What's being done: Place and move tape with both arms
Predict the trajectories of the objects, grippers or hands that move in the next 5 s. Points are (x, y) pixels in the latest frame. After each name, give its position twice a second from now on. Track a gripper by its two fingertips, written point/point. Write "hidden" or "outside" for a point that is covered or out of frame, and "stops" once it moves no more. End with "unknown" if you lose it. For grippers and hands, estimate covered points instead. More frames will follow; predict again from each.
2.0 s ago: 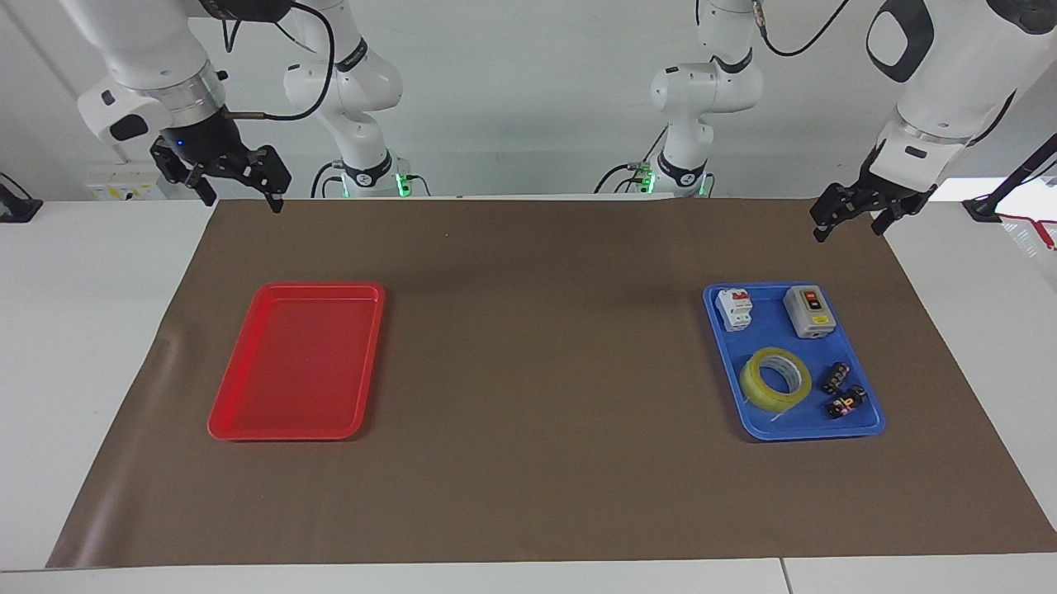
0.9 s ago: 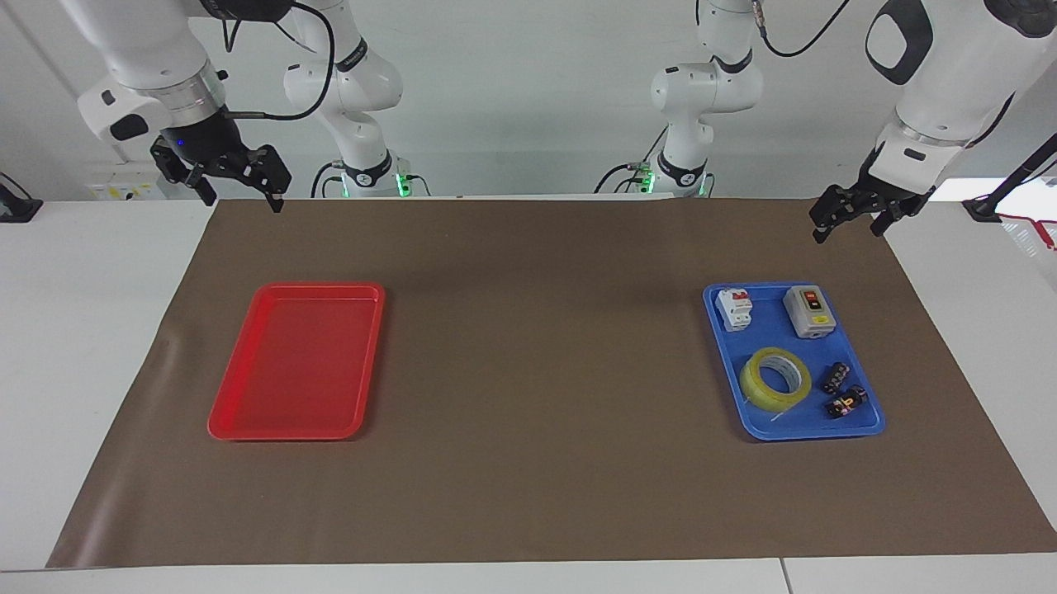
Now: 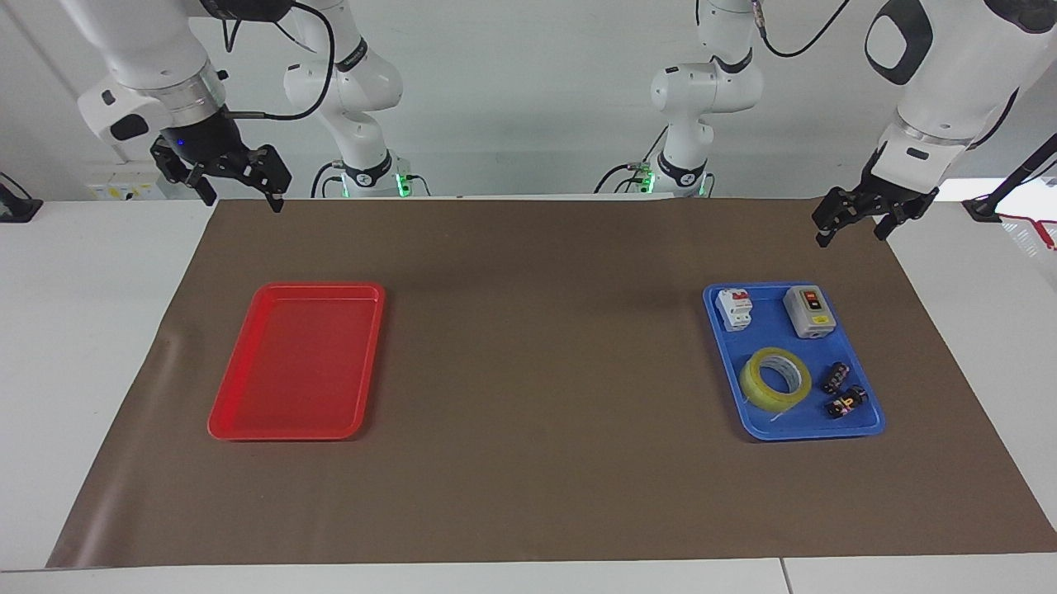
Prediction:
yellow tape roll: (775, 380) (775, 380) (775, 380) (775, 380) (775, 375) (745, 359) (642, 344) (569, 340) (552, 342) stops
robot's left gripper: (829, 241)/(883, 234) (822, 278)/(874, 271) (806, 350)/(853, 343) (785, 369)/(826, 362) (793, 372)/(803, 370) (800, 349)/(810, 347) (672, 340)/(683, 337) (579, 336)/(589, 333) (567, 339)/(583, 335) (605, 343)/(648, 329) (725, 312)/(775, 301)
robot's right gripper: (213, 200)/(275, 206) (213, 200)/(275, 206) (213, 200)/(275, 206) (213, 200)/(275, 206) (213, 200)/(275, 206) (213, 200)/(275, 206) (213, 200)/(275, 206) (213, 200)/(275, 206) (217, 200)/(280, 206) (219, 204)/(282, 209) (309, 236)/(370, 233)

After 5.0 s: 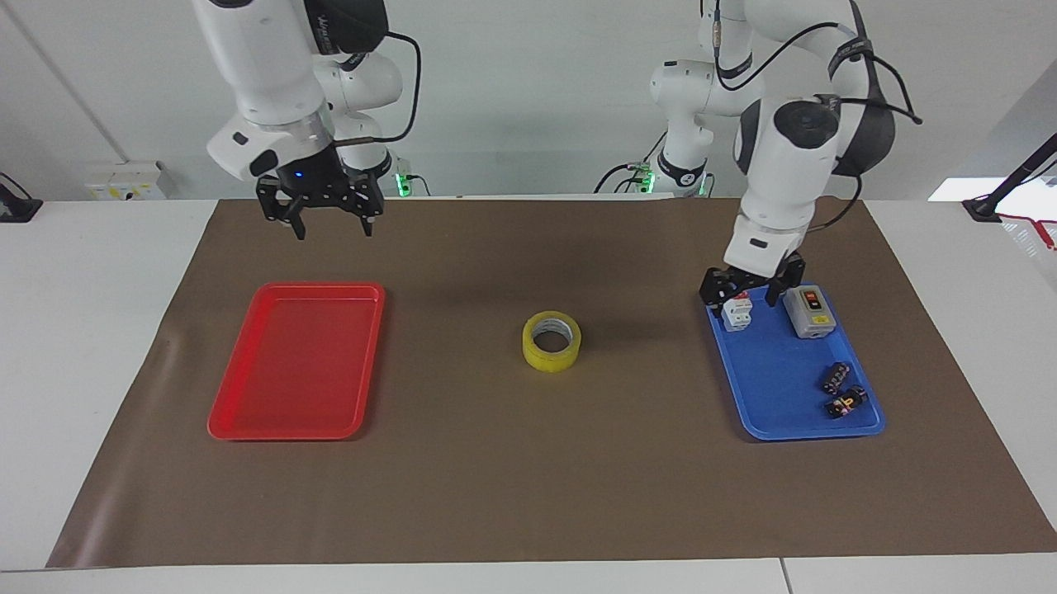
yellow tape roll: (552, 342) (552, 342) (552, 342) (552, 342) (552, 342) (552, 342) (544, 342) (503, 346) (359, 343) (316, 343) (308, 341)
robot's left gripper: (719, 314)/(769, 303) (811, 261)/(863, 252) (825, 246)/(877, 239) stops
robot's right gripper: (303, 233)/(365, 231) (435, 292)/(489, 289) (493, 328)/(542, 325) (504, 352)/(549, 345) (499, 352)/(543, 344) (506, 354)/(537, 348) (517, 355)/(526, 353) (474, 357)/(485, 356) (324, 356)/(337, 355) (273, 363)/(285, 360) (282, 355)/(293, 353)

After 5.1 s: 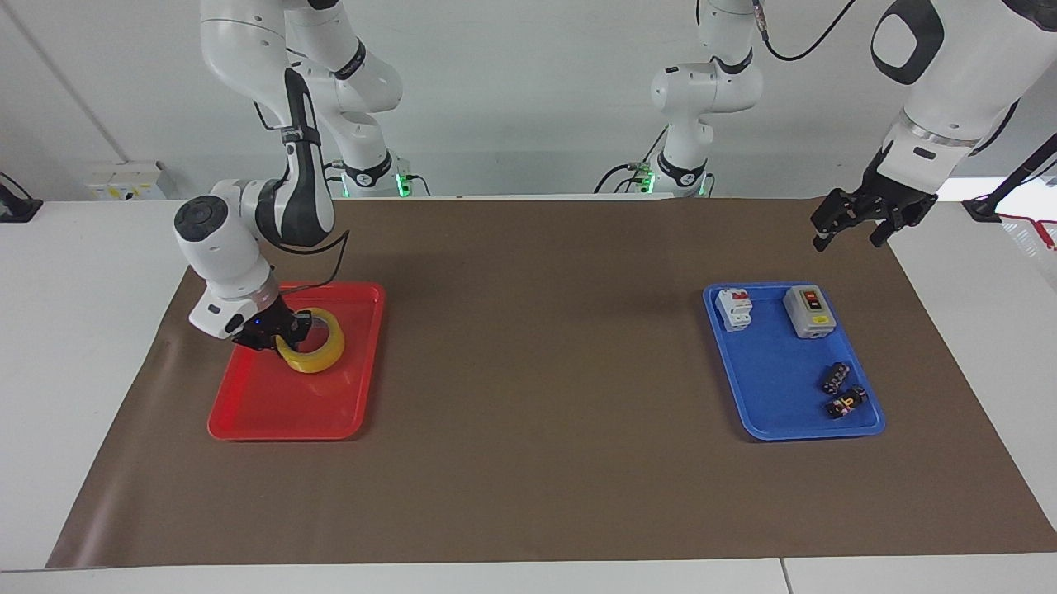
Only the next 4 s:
robot's right gripper: (282, 355)/(293, 352) (277, 355)/(288, 353) (258, 363)/(294, 356) (263, 331)/(319, 333) (243, 257)/(300, 263) (226, 197)/(286, 204) stops

